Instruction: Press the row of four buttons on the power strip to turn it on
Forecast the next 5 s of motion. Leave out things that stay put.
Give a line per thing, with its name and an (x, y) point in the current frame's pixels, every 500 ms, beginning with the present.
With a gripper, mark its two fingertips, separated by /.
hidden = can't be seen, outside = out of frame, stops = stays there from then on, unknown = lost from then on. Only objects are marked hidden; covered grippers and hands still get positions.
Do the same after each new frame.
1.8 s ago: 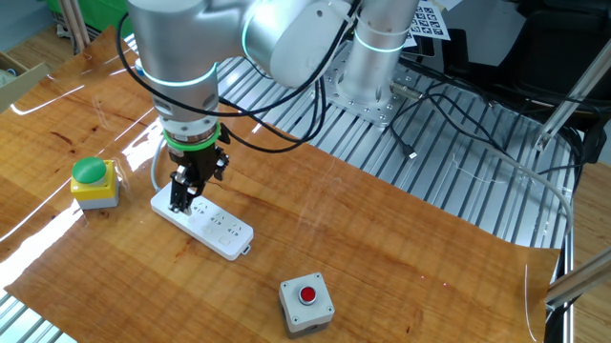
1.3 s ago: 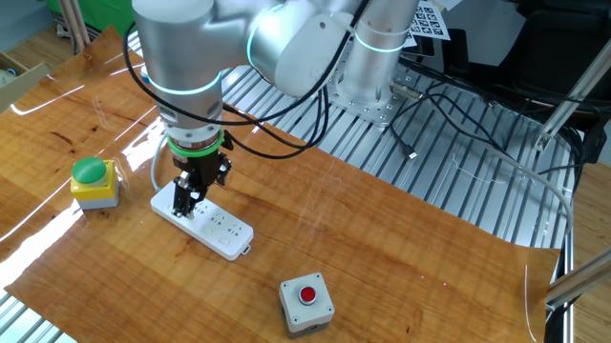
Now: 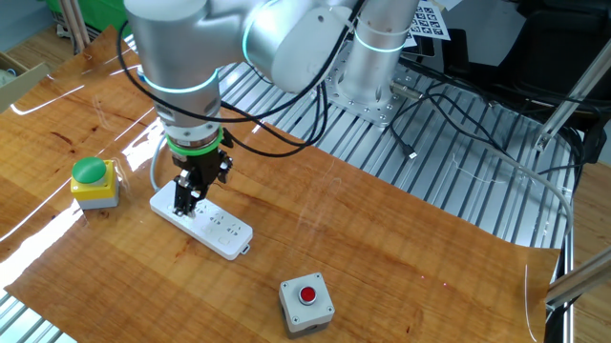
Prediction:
gripper: (192, 215)/(222, 181) (199, 217)/(230, 184) (203, 220)/(234, 187) (204, 222)/(235, 189) (204, 224)/(235, 191) (206, 226)/(236, 192) (207, 227)/(237, 194) (207, 230)/(238, 197) (209, 230)/(239, 198) (208, 228)/(238, 195) (207, 219)/(239, 188)

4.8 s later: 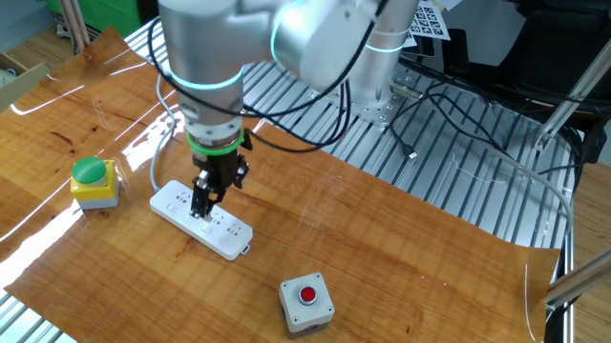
gripper: (208, 219)/(239, 187) (206, 219)/(239, 189) (207, 221)/(239, 191) (207, 224)/(239, 194) (208, 227)/(240, 197) (208, 231)/(240, 202) (209, 230)/(240, 201) (207, 227)/(238, 197) (206, 225)/(238, 194) (206, 226)/(238, 195) (208, 233)/(238, 203)

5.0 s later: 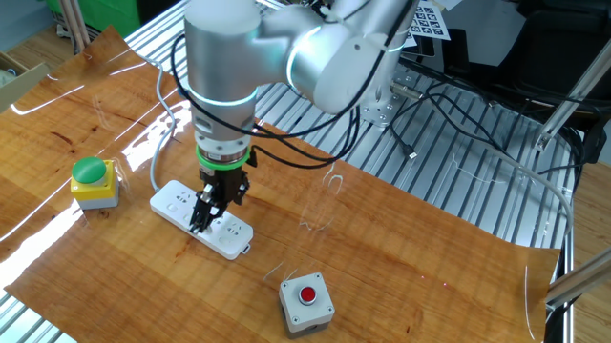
gripper: (209, 232)/(239, 202) (206, 227)/(238, 197) (212, 226)/(243, 193) (219, 226)/(250, 194) (219, 227)/(249, 195) (219, 228)/(249, 195) (219, 229)/(249, 196) (220, 227)/(249, 193) (219, 229)/(248, 194) (223, 230)/(252, 194) (229, 227)/(257, 192)

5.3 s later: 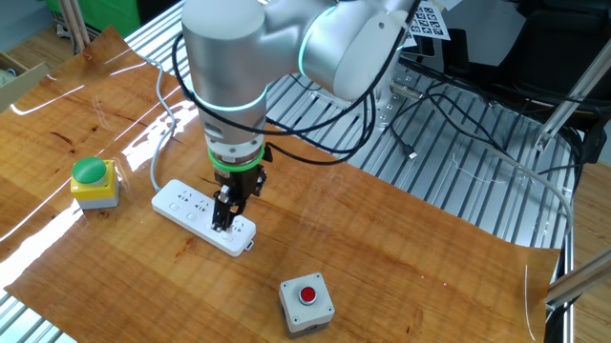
gripper: (229, 230)/(256, 194) (230, 232)/(257, 196) (230, 233)/(258, 198) (231, 239)/(258, 204) (232, 241)/(258, 205) (230, 239)/(256, 203) (229, 236)/(256, 200) (228, 231)/(254, 195) (230, 225)/(253, 187) (236, 220)/(244, 178) (243, 207)/(232, 178)

